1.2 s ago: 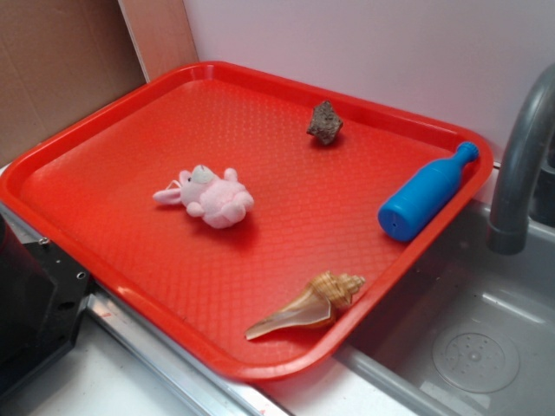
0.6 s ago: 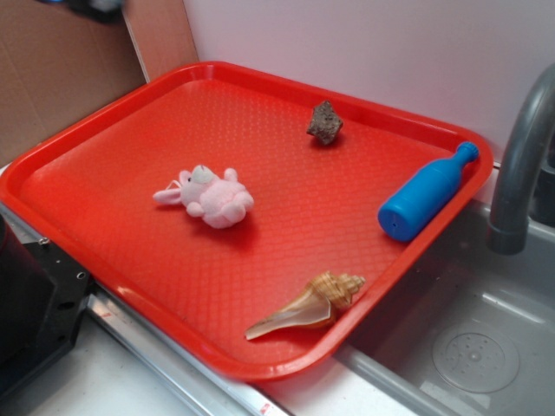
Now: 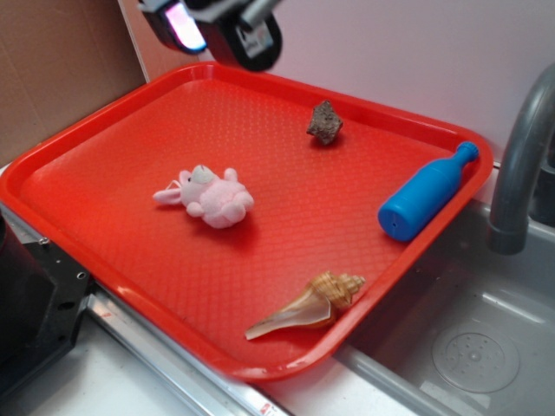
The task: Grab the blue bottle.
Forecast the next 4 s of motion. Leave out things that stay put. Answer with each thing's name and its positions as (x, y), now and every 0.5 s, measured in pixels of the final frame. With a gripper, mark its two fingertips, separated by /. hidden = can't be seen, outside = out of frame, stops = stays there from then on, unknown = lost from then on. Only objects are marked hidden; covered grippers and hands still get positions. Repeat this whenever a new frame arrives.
blue plastic bottle: (426, 192) (426, 192) (426, 192) (426, 192) (414, 186) (384, 194) (348, 187) (281, 97) (166, 24)
robot's right gripper: (215, 55)/(263, 65) (252, 108)/(298, 119) (317, 159)/(364, 180) (373, 173)/(425, 197) (394, 176)/(447, 199) (374, 184)/(408, 202) (327, 199)/(356, 229) (285, 91)/(319, 120) (156, 29)/(197, 52)

